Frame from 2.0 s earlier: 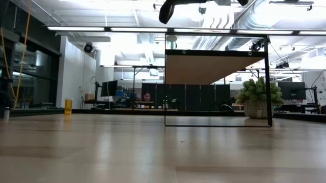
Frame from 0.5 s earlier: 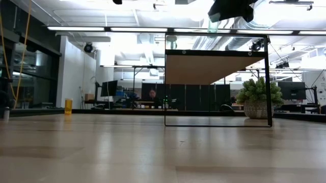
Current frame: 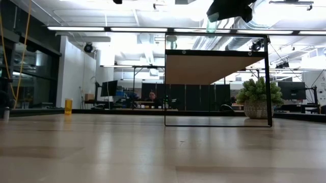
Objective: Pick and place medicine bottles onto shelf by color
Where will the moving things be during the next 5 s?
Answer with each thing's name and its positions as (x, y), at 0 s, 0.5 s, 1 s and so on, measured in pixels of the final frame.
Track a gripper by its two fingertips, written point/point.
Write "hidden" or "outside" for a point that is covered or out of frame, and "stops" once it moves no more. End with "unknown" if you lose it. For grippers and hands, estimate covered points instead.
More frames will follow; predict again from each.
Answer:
translucent green medicine bottle: (212, 23) (198, 35) (195, 39) (190, 43) (187, 44) stops
robot's right gripper: (207, 15)/(209, 20) (194, 23)/(197, 27) (190, 27)/(192, 29) (183, 35)/(185, 37) (181, 39)/(184, 41) (181, 34)/(187, 40) (208, 6)/(211, 19) outside/(235, 1) outside outside outside

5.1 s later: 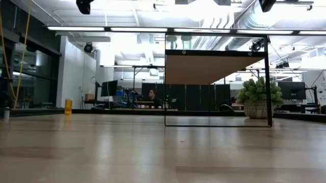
robot's left gripper: outside (100, 3)/outside outside outside outside outside outside outside outside outside outside

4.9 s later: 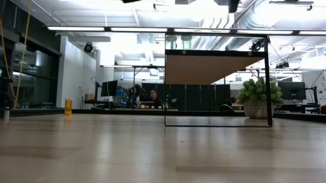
robot's left gripper: outside outside outside outside outside outside (220, 23)/(225, 19) (207, 33)/(213, 30) (210, 33)/(215, 30) (208, 36)/(214, 33) (210, 43)/(215, 40)
robot's right gripper: outside outside outside outside outside outside (237, 2)/(237, 2) stops

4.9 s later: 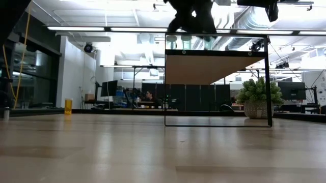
robot's left gripper: (210, 40)/(215, 37) (209, 45)/(215, 43) (206, 43)/(219, 37) outside outside outside outside outside outside outside outside
robot's right gripper: (237, 3)/(237, 3) (237, 3)/(237, 3) (237, 3)/(237, 3) (237, 3)/(237, 3) outside outside outside outside/(271, 0) outside outside outside

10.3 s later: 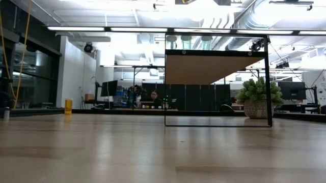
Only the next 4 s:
amber medicine bottle: (186, 1) (180, 0) hidden hidden hidden (170, 1) (170, 1) (172, 1) (175, 1)
robot's left gripper: outside outside outside (178, 3)/(178, 3) (167, 3)/(167, 3) outside outside outside outside

